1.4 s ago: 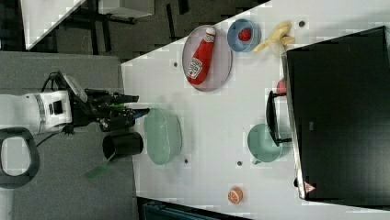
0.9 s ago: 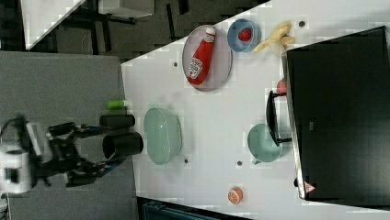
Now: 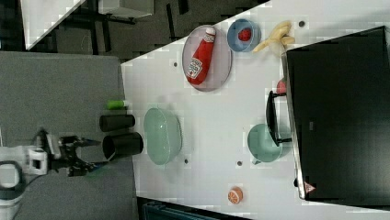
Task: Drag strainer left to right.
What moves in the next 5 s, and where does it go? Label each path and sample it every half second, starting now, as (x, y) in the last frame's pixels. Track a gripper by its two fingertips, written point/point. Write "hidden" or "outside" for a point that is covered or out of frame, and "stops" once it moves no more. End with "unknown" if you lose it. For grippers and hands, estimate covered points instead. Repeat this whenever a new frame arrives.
green oval strainer: (163, 136) (163, 136) (163, 136) (164, 135) (166, 135) (168, 134) (180, 132) (193, 129) (207, 126) (220, 124) (225, 124)
black robot gripper: (101, 143)/(107, 163) (123, 138)/(127, 157) (150, 130)/(153, 150) (167, 124)/(170, 146) (170, 124)/(173, 147) (172, 124)/(175, 147) (185, 120)/(188, 146) (200, 115)/(204, 142) (216, 111)/(220, 139) (231, 108)/(237, 137) (223, 108)/(230, 135)

